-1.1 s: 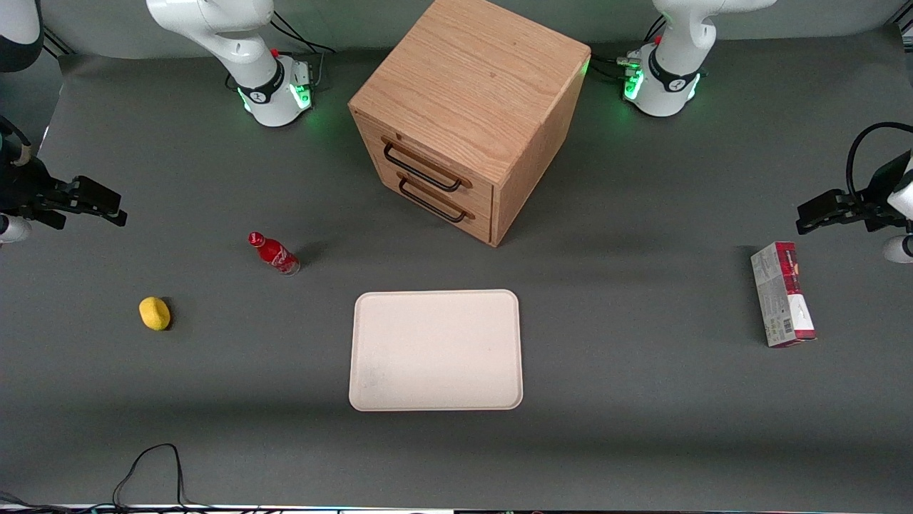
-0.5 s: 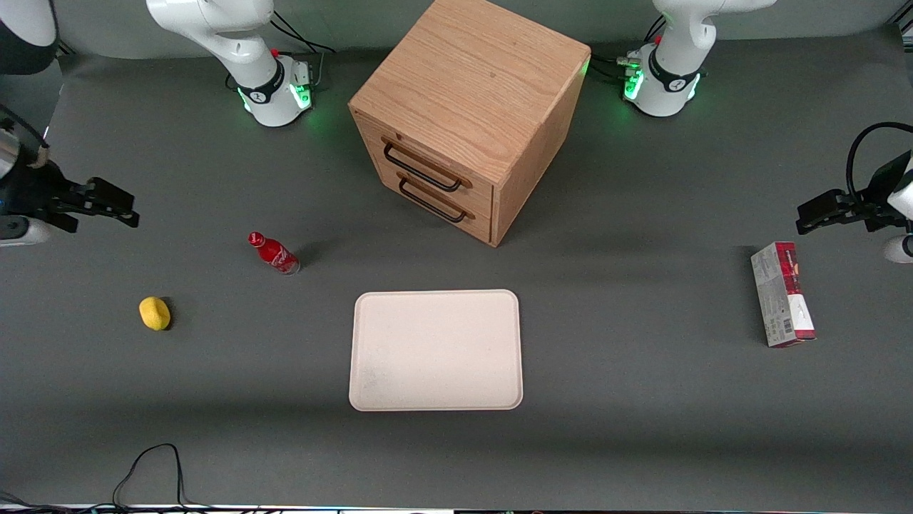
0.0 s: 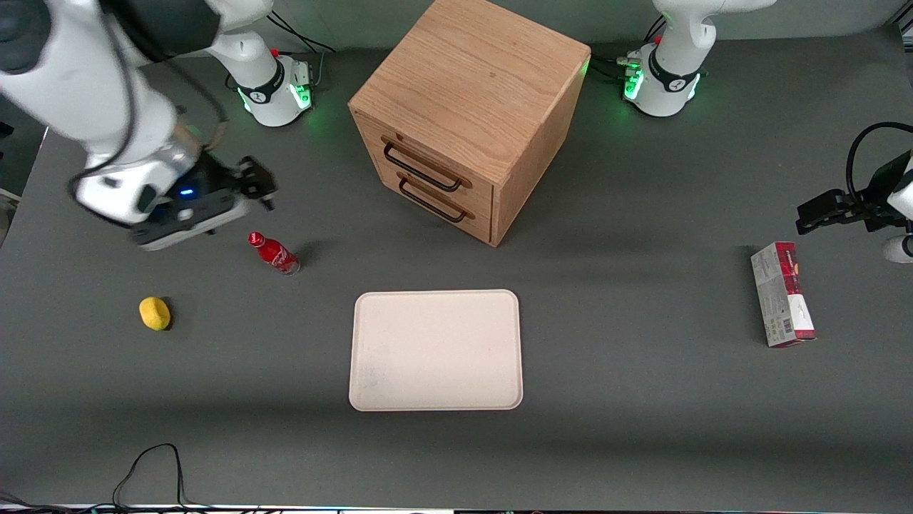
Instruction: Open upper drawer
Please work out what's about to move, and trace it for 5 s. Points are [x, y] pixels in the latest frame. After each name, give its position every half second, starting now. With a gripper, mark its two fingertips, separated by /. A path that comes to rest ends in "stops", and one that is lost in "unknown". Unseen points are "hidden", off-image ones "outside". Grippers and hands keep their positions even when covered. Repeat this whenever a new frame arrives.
left gripper: [272, 201]/[268, 183] [325, 180]/[319, 165] [377, 159]/[369, 147] [406, 147]/[397, 137] [412, 155]/[403, 145] [420, 167]/[413, 157] [422, 172]/[416, 162] [422, 174]/[418, 164] [422, 176]/[419, 166] [417, 184]/[415, 174] [411, 192]/[408, 182]

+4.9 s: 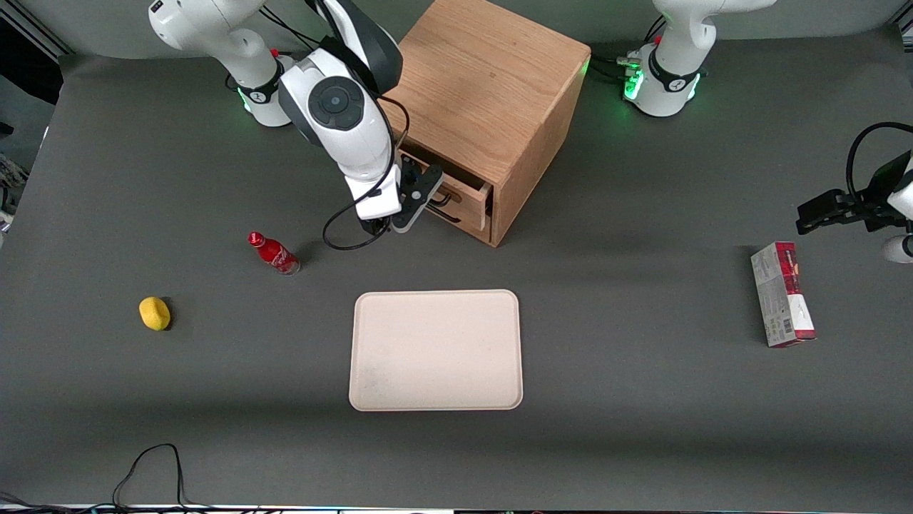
wooden upper drawer with black handle: [451, 124] [439, 140] [425, 160] [412, 179] [400, 195] [394, 205] stops
left gripper: [412, 190]/[409, 180] [399, 207]/[396, 197] [385, 229]/[382, 219] [369, 248]/[366, 238] [357, 264]/[354, 254] [349, 274]/[346, 264] [345, 275]/[342, 264] [303, 270]/[298, 257] [239, 263]/[235, 248] [175, 253]/[170, 237] [116, 236]/[109, 222]

